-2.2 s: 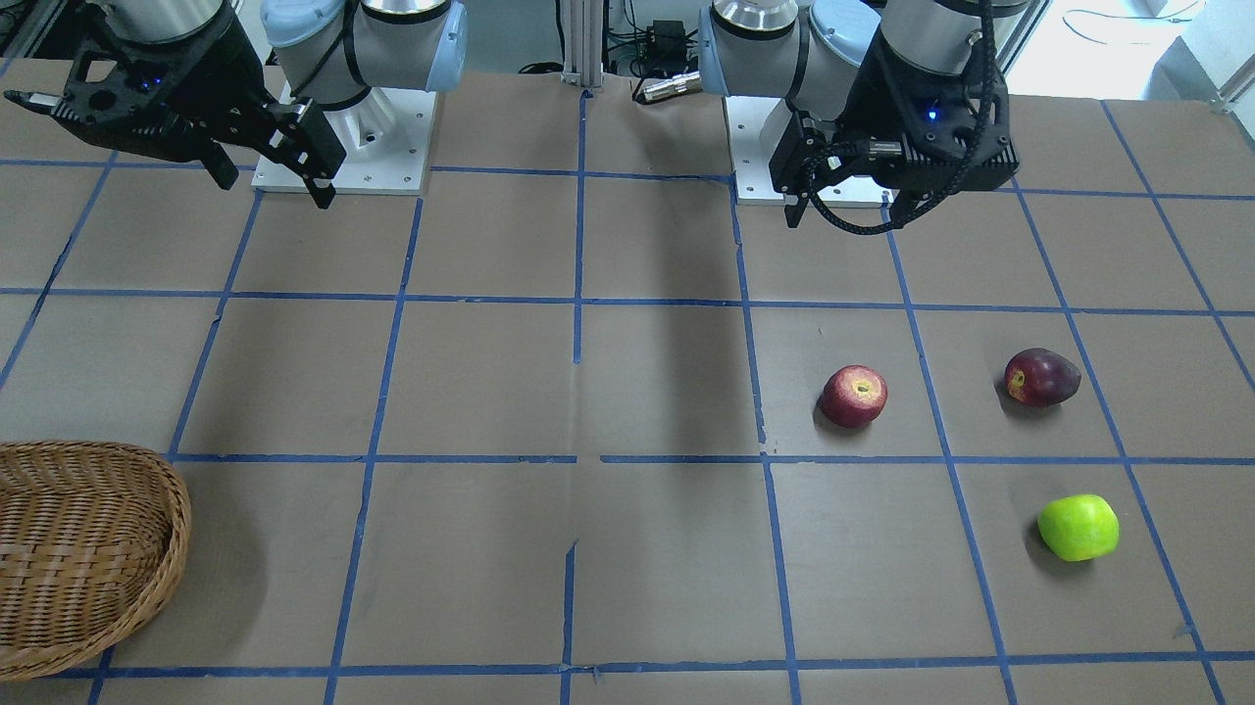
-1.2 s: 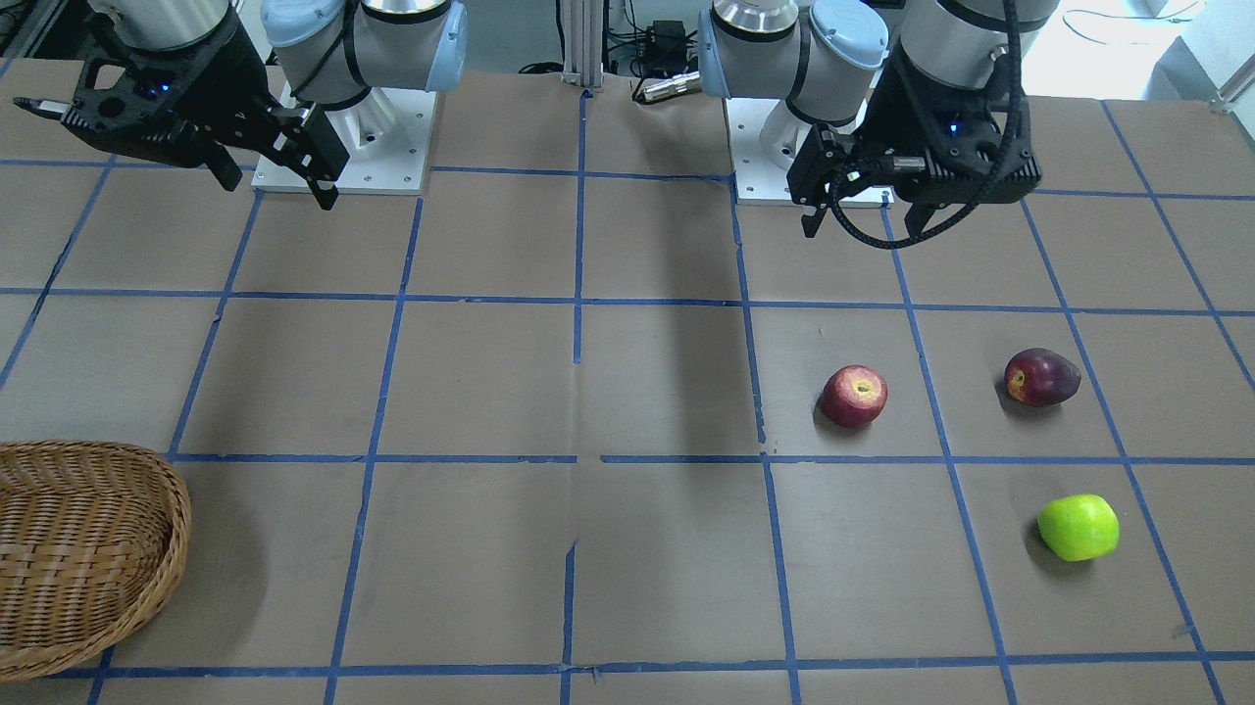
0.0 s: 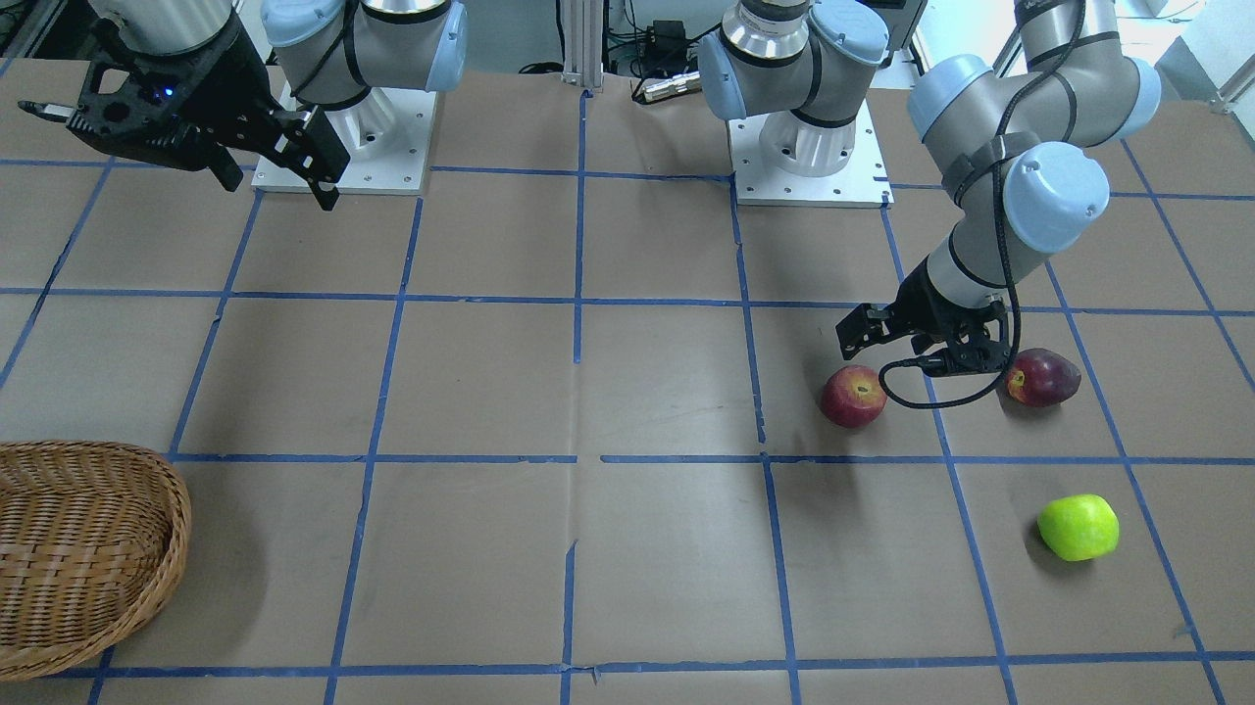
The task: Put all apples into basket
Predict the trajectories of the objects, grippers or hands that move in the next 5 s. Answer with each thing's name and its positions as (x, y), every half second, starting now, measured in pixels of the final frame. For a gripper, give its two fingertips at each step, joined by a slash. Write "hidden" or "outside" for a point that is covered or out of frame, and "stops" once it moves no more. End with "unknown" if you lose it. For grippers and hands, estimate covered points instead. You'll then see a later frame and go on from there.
red apple: (853, 396) (853, 396) (853, 396) (843, 399) (823, 406) (759, 415) (665, 425) (582, 433) stops
robot's left gripper: (910, 349)/(846, 354) (904, 386)/(842, 394) (894, 407)/(834, 414) (879, 398)/(825, 406) (851, 402)/(803, 414) (694, 423)/(640, 440) (626, 424)/(573, 442) (620, 425)/(559, 445) (725, 414)/(657, 433) (970, 367)/(900, 369) (1092, 319)/(1034, 305)
robot's right gripper: (329, 206)/(241, 188) (326, 205)/(235, 189) (326, 205)/(235, 189) (326, 205)/(236, 189) (326, 204)/(235, 189) (325, 201)/(235, 185) (315, 215)/(226, 196) (289, 236)/(206, 213) (328, 296)/(251, 267) (460, 374)/(392, 340) (557, 430)/(498, 391)

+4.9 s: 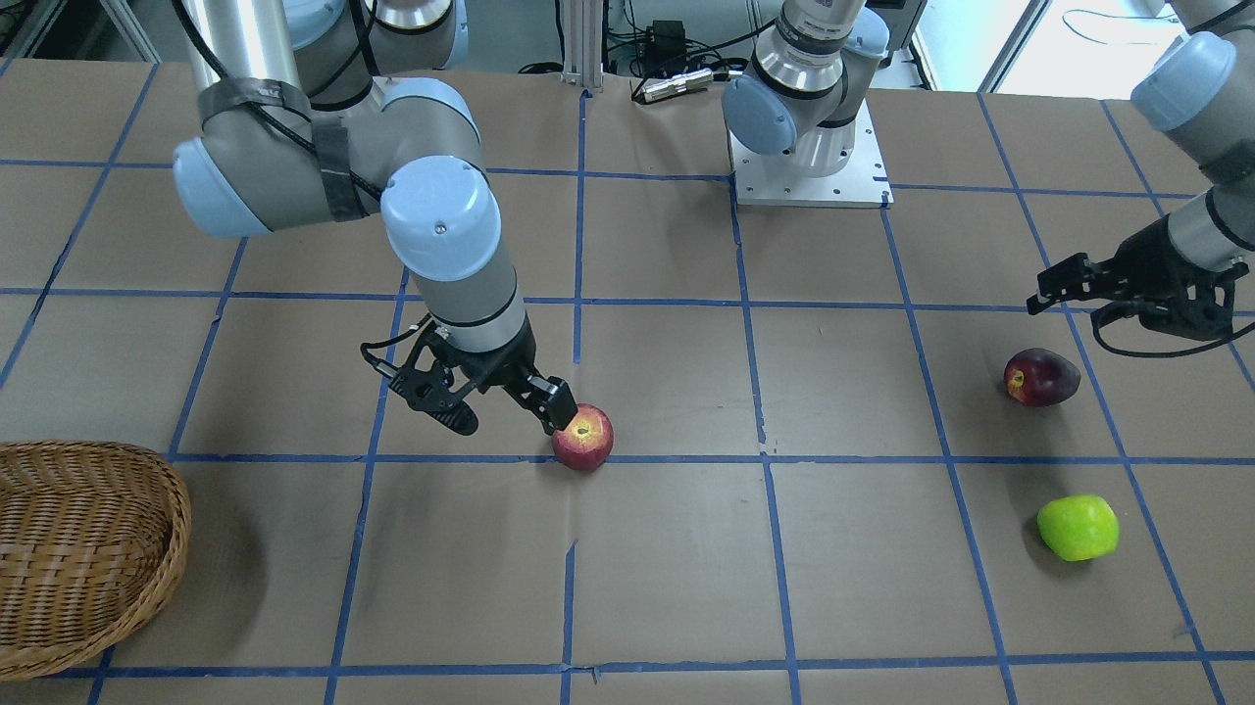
red apple: (582, 435) (582, 439) (581, 443) (556, 449) (457, 458) (333, 465) (180, 475) (92, 504) (31, 527) (30, 534) (28, 541)
dark purple apple: (1041, 378) (1041, 378) (1041, 378) (1042, 378) (1043, 379) (1042, 379) (1036, 378) (1031, 377) (1012, 380) (959, 395) (907, 409)
robot's left gripper: (1087, 322)/(1028, 310) (1098, 319)/(1045, 308) (1101, 357)/(1049, 350) (1088, 369)/(1039, 363) (1071, 380)/(1025, 373) (1077, 384)/(1029, 377) (1066, 390)/(1016, 381) (1054, 390)/(1006, 381) (1044, 389)/(999, 380) (1069, 375)/(1019, 368) (1023, 387)/(966, 386)
robot's right gripper: (551, 426)/(491, 388) (601, 443)/(546, 403) (611, 456)/(558, 416) (602, 459)/(558, 427) (553, 469)/(504, 439) (350, 471)/(288, 448) (146, 472)/(73, 461) (76, 516)/(1, 508) (42, 523)/outside (53, 541)/outside (52, 545)/outside

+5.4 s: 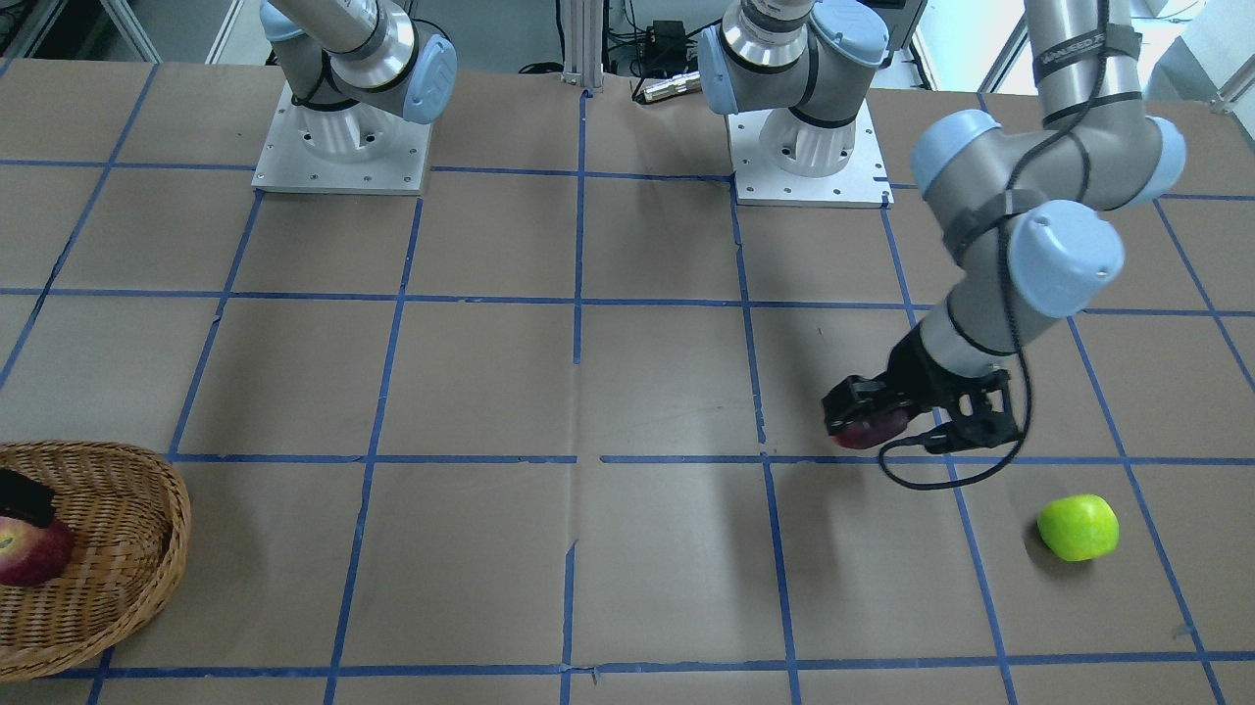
dark purple apple: (869, 419) (739, 432) (610, 446) (582, 451) (580, 454) stops
robot's left gripper: (895, 417)/(834, 425) (709, 434)/(647, 454) (623, 437)/(563, 458) (618, 455)/(552, 472) (768, 464)/(695, 475) (1008, 434)/(931, 438) (1185, 428)/(1106, 428) (1222, 470)/(1148, 473) (1181, 499)/(1113, 505) (1153, 513)/(1087, 522) (1129, 520)/(1066, 529)
robot's right gripper: (45, 521)/outside (130, 477)/(38, 465) (264, 467)/(178, 449) (319, 463)/(237, 442) (351, 470)/(279, 436) (452, 487)/(400, 433) (536, 486)/(496, 425) (575, 497)/(543, 435) (585, 492)/(553, 431) (591, 488)/(558, 430) (601, 483)/(570, 430)

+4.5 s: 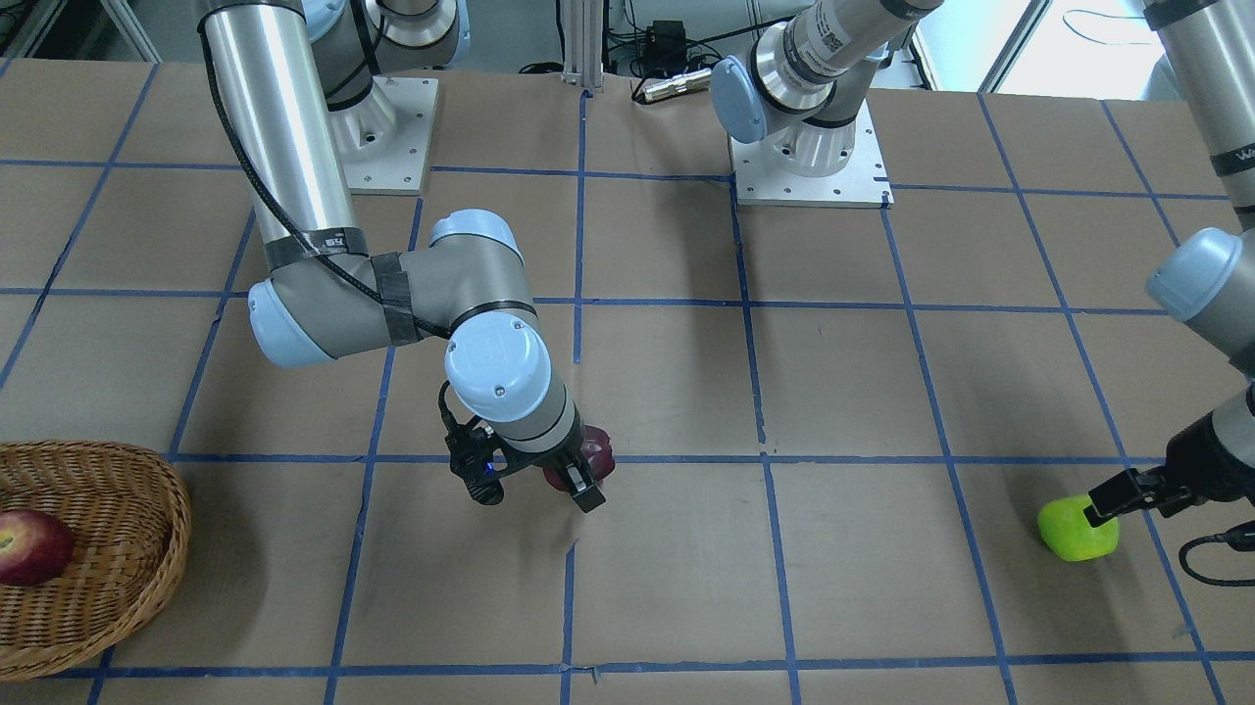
dark purple apple: (578, 456) (574, 458) (481, 456) hidden hidden hidden hidden hidden hidden hidden hidden
green apple: (1079, 527) (1084, 528) (1085, 529) (1013, 525) (876, 518) (742, 511) (653, 504) (564, 497) (539, 502) (525, 511) (529, 509)
robot's left gripper: (1151, 514)/(1086, 522) (1127, 521)/(1065, 529) (1121, 531)/(1059, 538) (1117, 544)/(1062, 550) (1031, 528)/(970, 534) (772, 510)/(707, 524) (623, 492)/(560, 508) (602, 490)/(528, 506) (721, 460)/(634, 472) (957, 360)/(862, 360) (957, 309)/(858, 311)
robot's right gripper: (591, 488)/(559, 430) (601, 484)/(569, 430) (467, 494)/(430, 440) (219, 471)/(165, 430) (15, 437)/outside outside outside outside outside (160, 521)/(66, 506) (359, 521)/(277, 490)

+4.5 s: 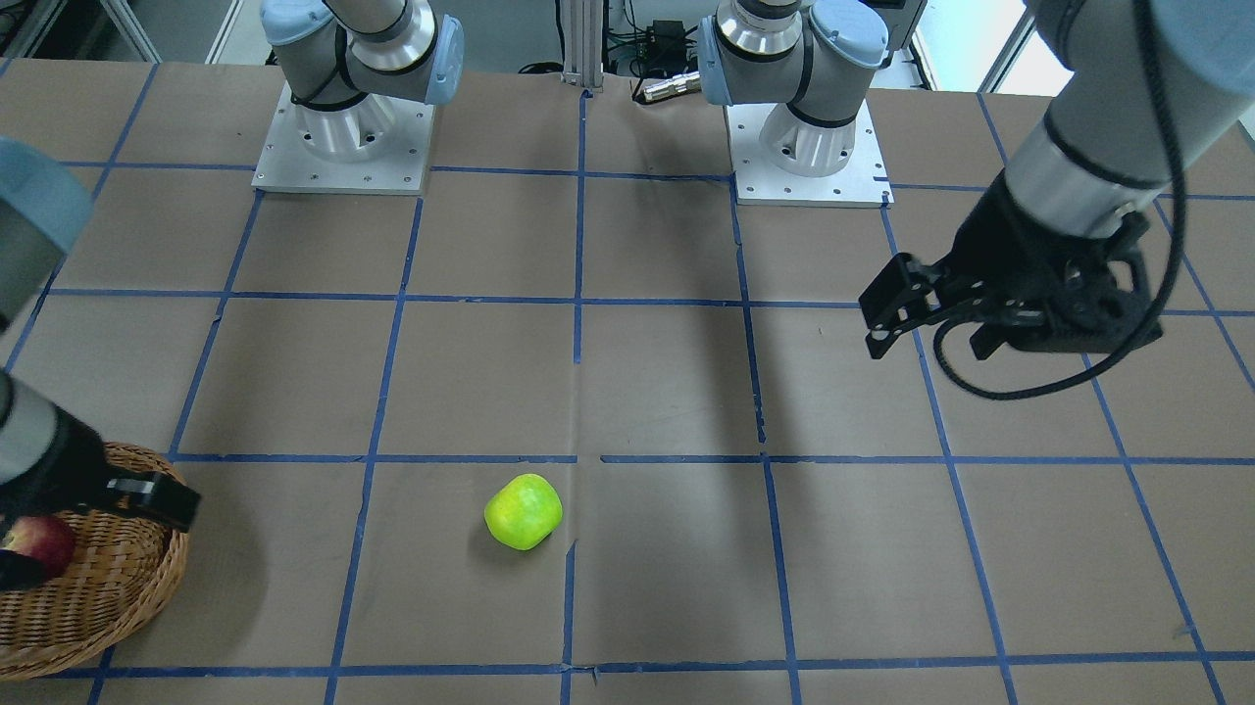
green apple: (524, 511) (530, 509) (536, 508) (537, 507) (537, 507) (538, 507) (542, 507) (488, 507) (344, 508) (201, 509) (112, 510)
robot's left gripper: (966, 354)/(871, 354) (950, 305)/(851, 307) (954, 267)/(857, 270) (957, 227)/(860, 230) (941, 208)/(849, 211) (939, 207)/(848, 209) (923, 215)/(835, 218) (926, 224)/(837, 227) (926, 224)/(837, 227) (915, 234)/(825, 235) (915, 249)/(827, 252)
robot's right gripper: (180, 522)/(87, 506) (368, 521)/(287, 490) (457, 565)/(396, 513) (517, 567)/(469, 506) (538, 561)/(494, 501) (544, 551)/(501, 492) (557, 543)/(514, 487) (561, 540)/(522, 490) (457, 569)/(413, 516) (224, 552)/(167, 506) (121, 538)/(58, 500)

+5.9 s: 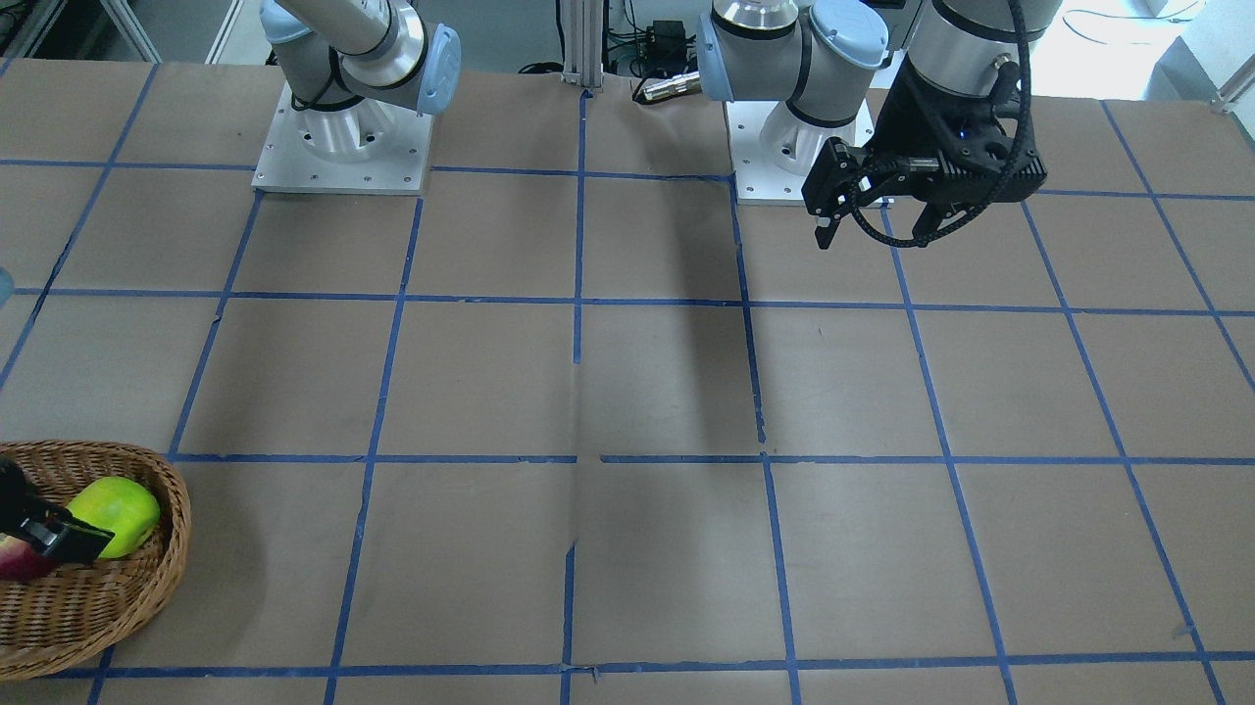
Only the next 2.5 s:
robot's left gripper: (913, 242)/(824, 244) (920, 255)/(831, 258) (932, 270)/(841, 273) (928, 289)/(838, 292) (926, 301)/(837, 305) (922, 304)/(834, 308)
robot's right gripper: (102, 539)/(32, 496) (173, 452)/(80, 420) (330, 328)/(228, 316) (368, 252)/(273, 250) (347, 249)/(253, 246) (340, 223)/(244, 220)

